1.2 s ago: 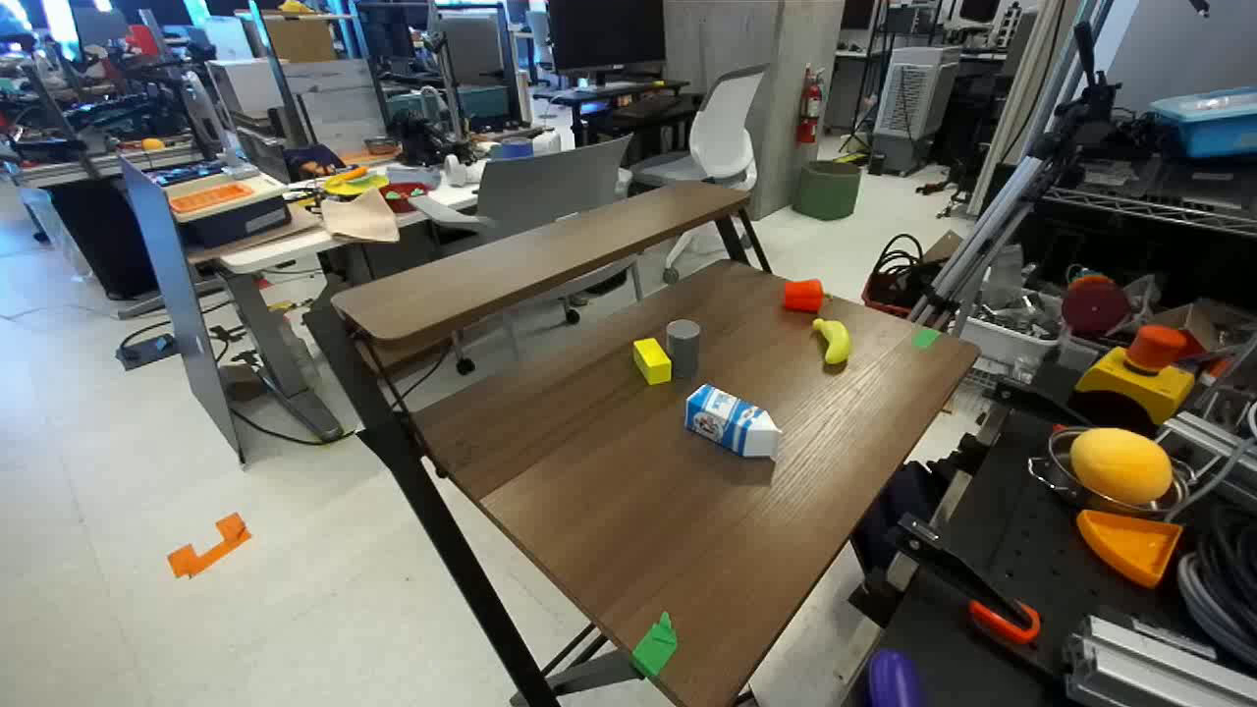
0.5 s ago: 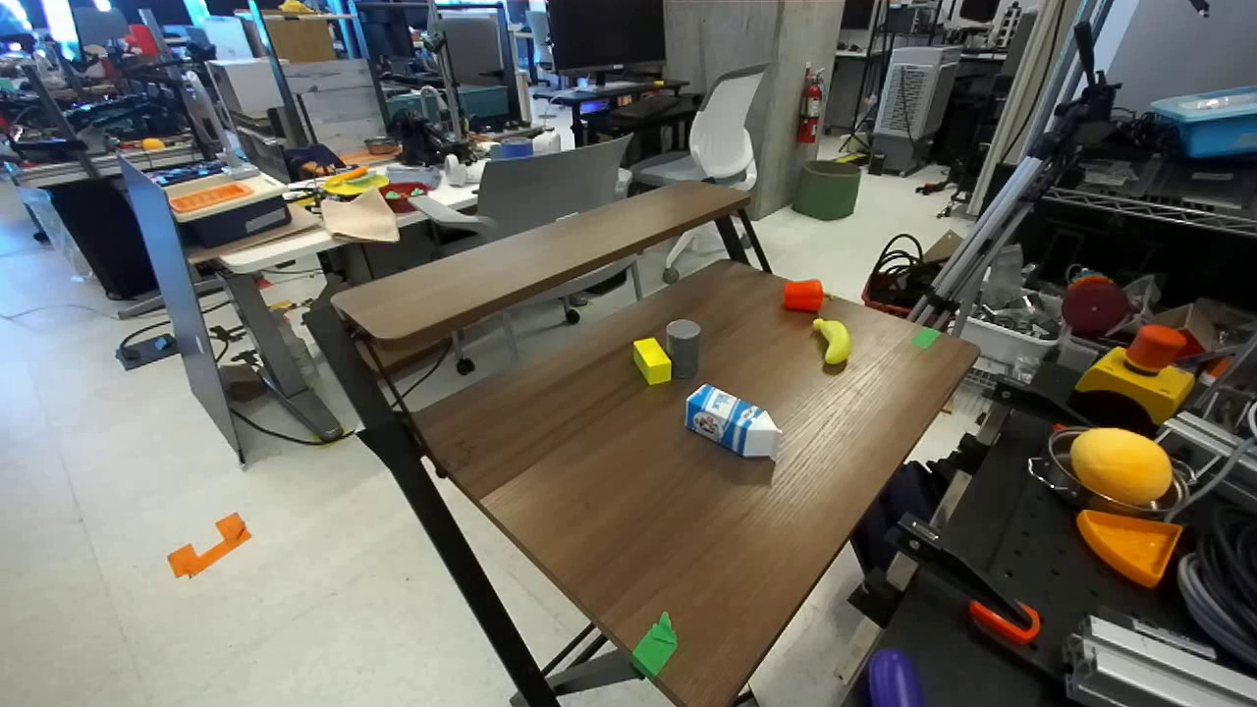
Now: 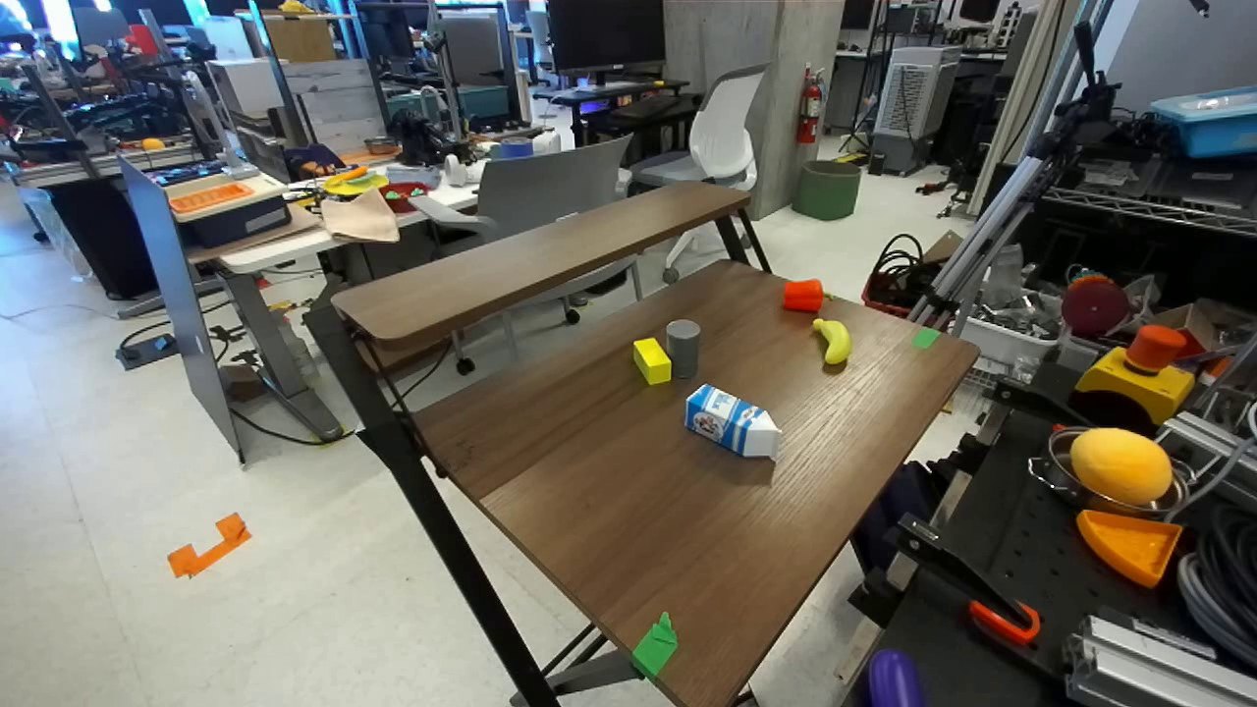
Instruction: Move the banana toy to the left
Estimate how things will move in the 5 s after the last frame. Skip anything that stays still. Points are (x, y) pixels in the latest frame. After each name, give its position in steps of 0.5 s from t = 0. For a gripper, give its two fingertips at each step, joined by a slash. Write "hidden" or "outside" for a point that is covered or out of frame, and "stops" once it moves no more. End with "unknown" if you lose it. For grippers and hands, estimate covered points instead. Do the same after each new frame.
yellow toy banana: (833, 340) (833, 340) (833, 340) (833, 340) (833, 340) (833, 340) (829, 339) (822, 339) (815, 338) (782, 308) (738, 274)
gripper: outside/(980, 16) outside/(976, 19) (989, 103)/(910, 100) (920, 233)/(846, 234) (844, 298)/(775, 298) (848, 312)/(783, 313) (844, 340)/(780, 345) (840, 347)/(793, 351) (838, 347)/(818, 349) (812, 310)/(793, 313) (754, 273)/(734, 278)

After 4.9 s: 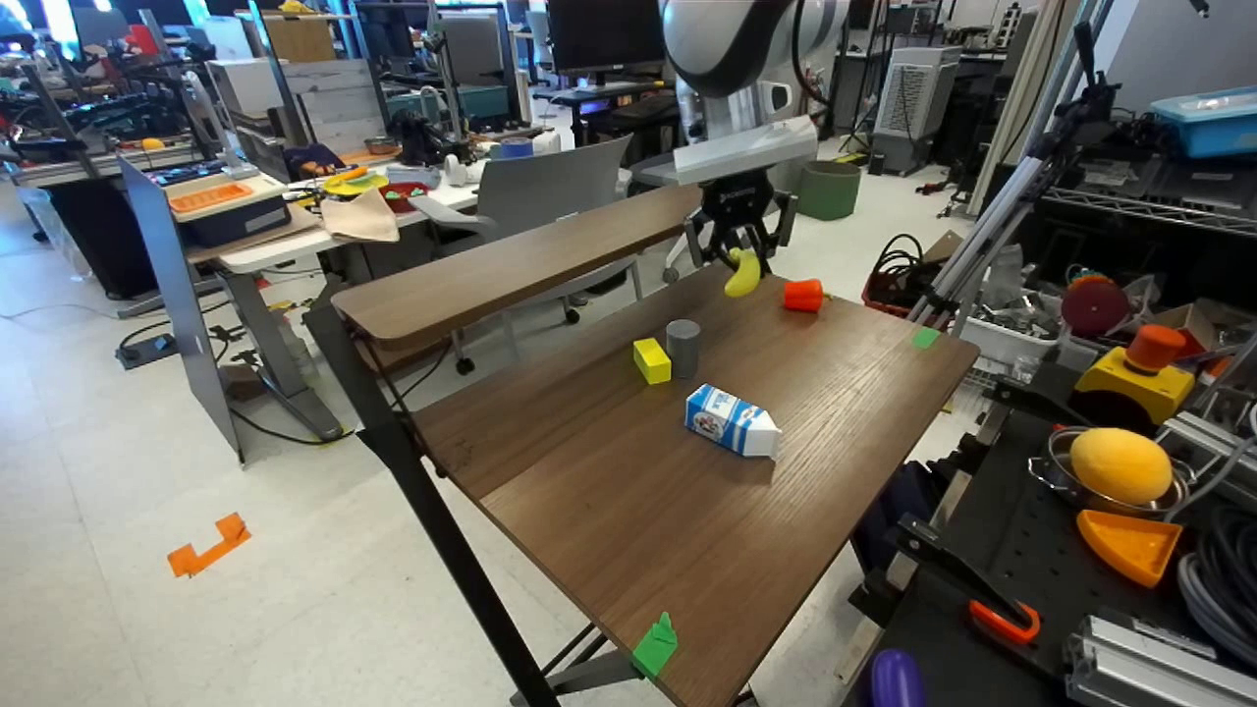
yellow toy banana: (744, 273) (697, 284) (668, 308) (640, 334) (613, 359) (611, 375) (610, 390) (610, 404) stops
gripper: (762, 276)/(742, 280) (714, 281)/(694, 290) (692, 306)/(673, 319) (657, 326)/(640, 341) (624, 348)/(608, 363) (618, 374)/(604, 390) (621, 388)/(608, 404) (618, 389)/(603, 407) (619, 361)/(580, 408) (608, 342)/(561, 395) (595, 327)/(548, 379)

